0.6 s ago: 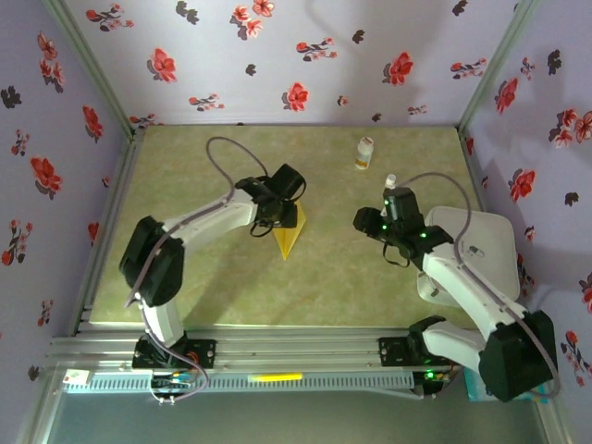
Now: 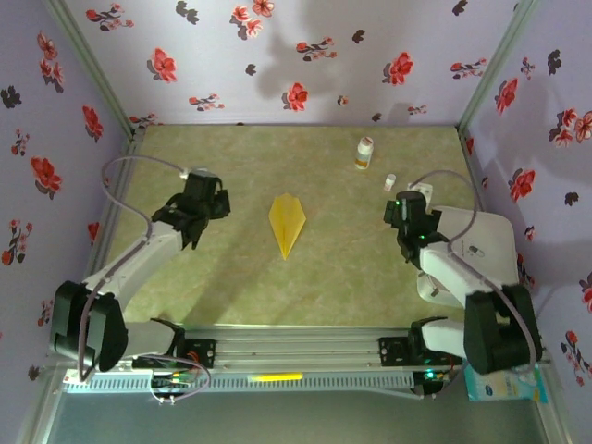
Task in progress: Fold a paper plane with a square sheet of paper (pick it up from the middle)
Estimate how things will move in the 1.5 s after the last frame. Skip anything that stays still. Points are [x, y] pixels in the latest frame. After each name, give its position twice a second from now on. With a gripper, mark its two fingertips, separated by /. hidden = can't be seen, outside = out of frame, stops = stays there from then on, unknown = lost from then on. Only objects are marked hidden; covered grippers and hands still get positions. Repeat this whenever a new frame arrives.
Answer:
robot's left gripper: [191, 201]/[219, 197] [156, 218]/[190, 212] [154, 213]/[187, 207] [154, 210]/[186, 204]
robot's right gripper: [398, 205]/[427, 212] [390, 202]/[421, 203] [390, 201]/[421, 202] [398, 192]/[430, 197]

